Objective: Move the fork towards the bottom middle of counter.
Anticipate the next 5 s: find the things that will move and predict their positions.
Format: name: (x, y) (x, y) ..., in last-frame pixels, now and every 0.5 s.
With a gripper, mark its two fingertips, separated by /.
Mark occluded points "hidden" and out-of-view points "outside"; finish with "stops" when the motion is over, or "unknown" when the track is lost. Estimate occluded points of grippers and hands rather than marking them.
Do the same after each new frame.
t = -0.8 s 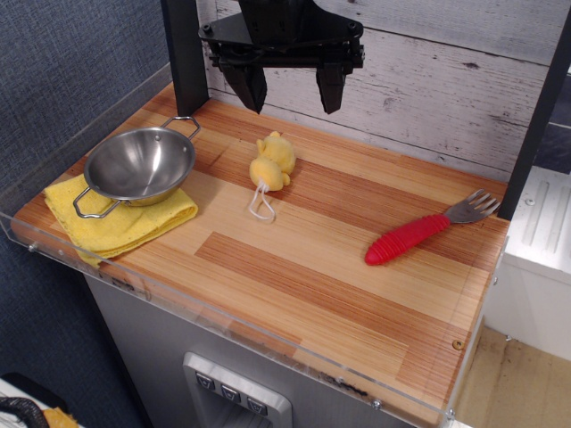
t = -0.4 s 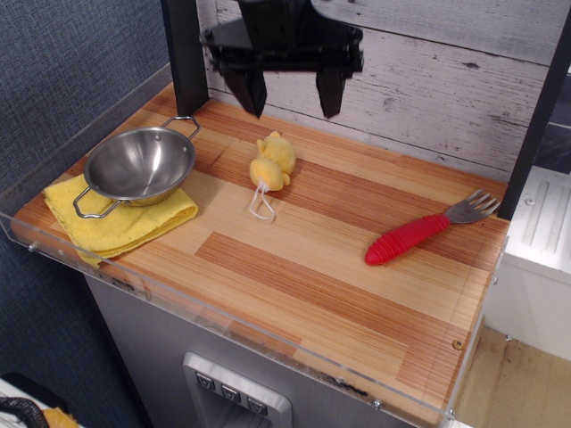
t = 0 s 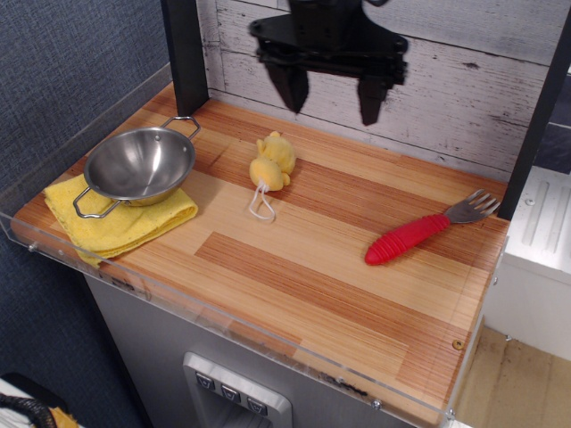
fork with red handle: (431, 228) (431, 228) (431, 228) (431, 228) (431, 228) (431, 228) (429, 227) (430, 234) (426, 201) (379, 196) (306, 230)
black robot gripper: (295, 112)/(369, 124) (346, 139)/(411, 165) (381, 169)/(439, 205) (391, 205)/(444, 244) (385, 223)/(434, 260) (376, 236)/(421, 271) (377, 238)/(410, 266) (381, 244)/(409, 269) (378, 210)/(412, 234) (335, 212)/(374, 231) (264, 259)/(309, 272)

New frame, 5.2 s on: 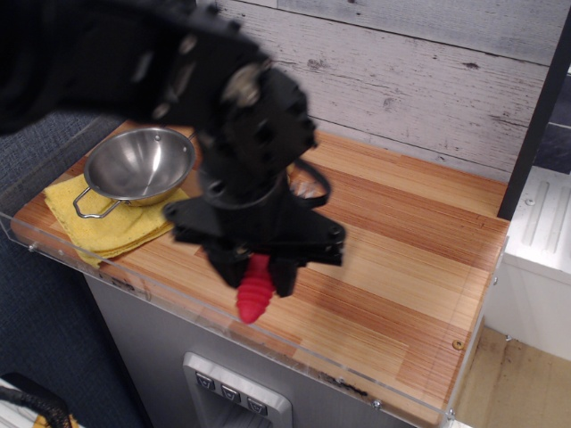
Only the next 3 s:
fork with red handle: (277, 251) (238, 254) (229, 218) (248, 247) (272, 273) stops
black robot gripper: (236, 286)/(284, 296) (206, 295)/(254, 296) (205, 266)/(252, 262) (225, 289)/(271, 287) (247, 309)/(291, 309) (244, 295)/(302, 294) (240, 280)/(312, 280)

